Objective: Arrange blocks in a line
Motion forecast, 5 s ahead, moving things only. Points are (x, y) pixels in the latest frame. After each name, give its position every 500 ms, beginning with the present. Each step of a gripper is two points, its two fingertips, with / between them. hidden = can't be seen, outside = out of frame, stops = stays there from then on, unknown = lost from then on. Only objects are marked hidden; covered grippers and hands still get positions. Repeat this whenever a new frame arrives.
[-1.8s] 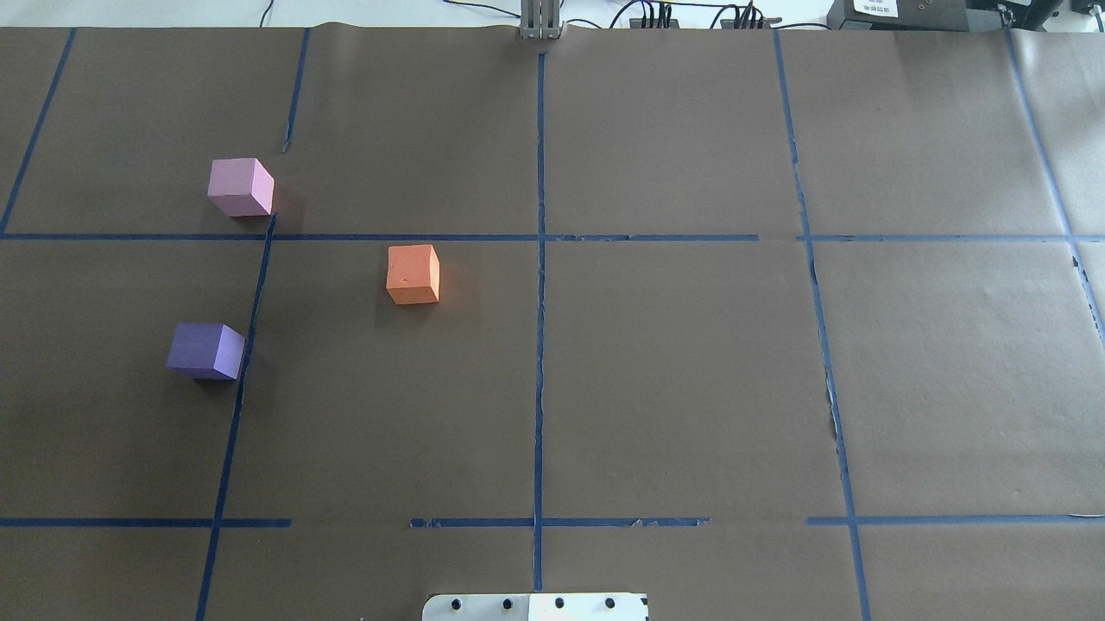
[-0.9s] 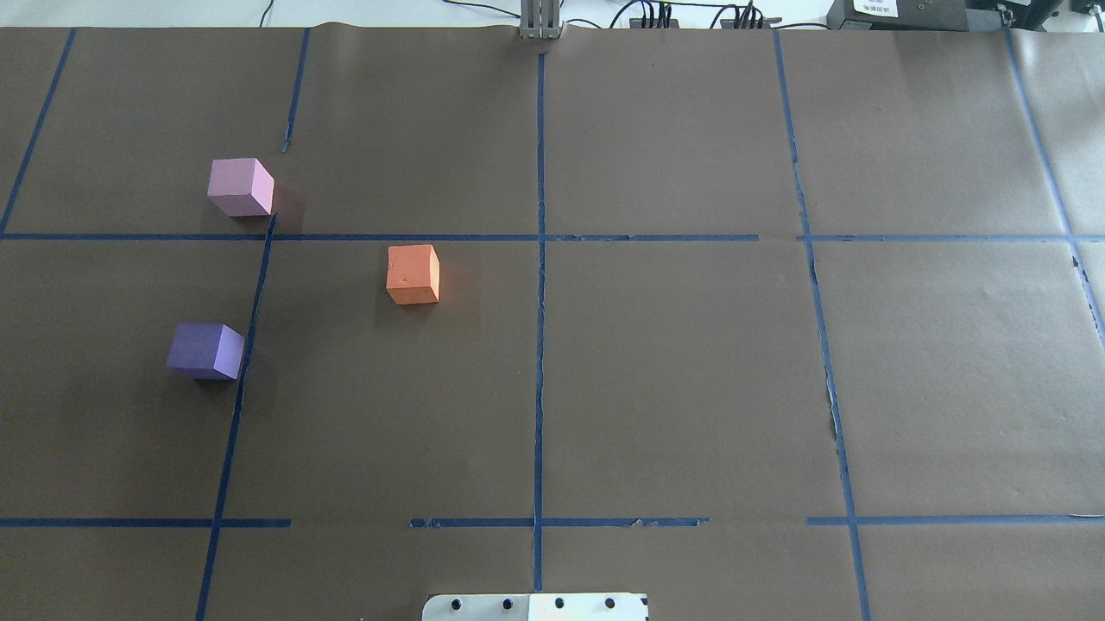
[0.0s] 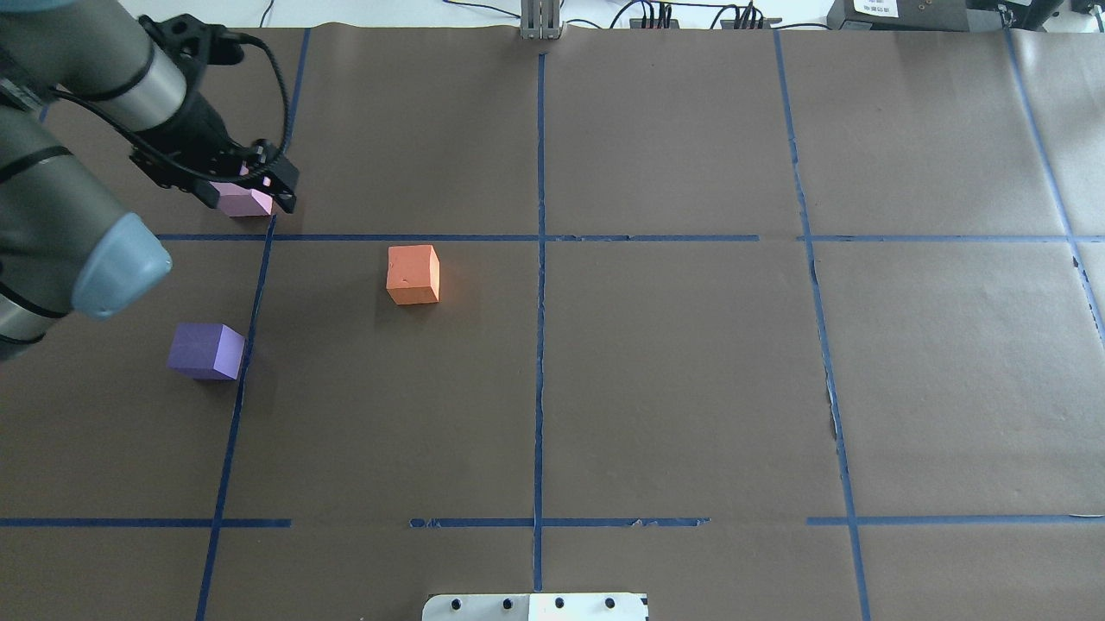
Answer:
orange cube: (413, 274) (413, 274) (413, 274) (413, 274) (413, 274) (413, 274) (403, 270) (374, 256) (341, 243) (291, 232) (241, 221)
robot's left gripper: (208, 197)/(278, 202) (312, 253)/(380, 255) (350, 269)/(416, 269) (366, 268)/(430, 267) (375, 268)/(438, 266) (381, 277)/(443, 276) (394, 281)/(434, 280) (383, 262)/(419, 262) (321, 242)/(358, 246) (251, 225)/(286, 232) (221, 222)/(256, 230)

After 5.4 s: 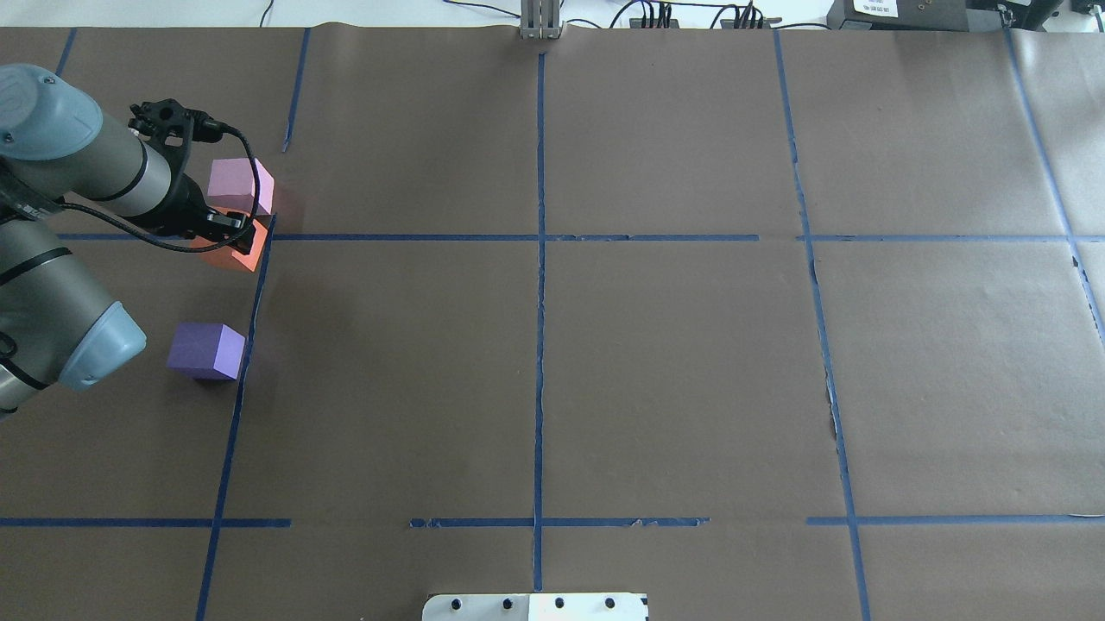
orange cube: (231, 240) (224, 260) (223, 266) stops
robot's left gripper: (212, 241)/(247, 248) (204, 264)/(240, 268) (204, 270)/(239, 273) (198, 268)/(241, 273) (178, 254)/(241, 261) (89, 161)/(159, 175) outside outside outside outside outside

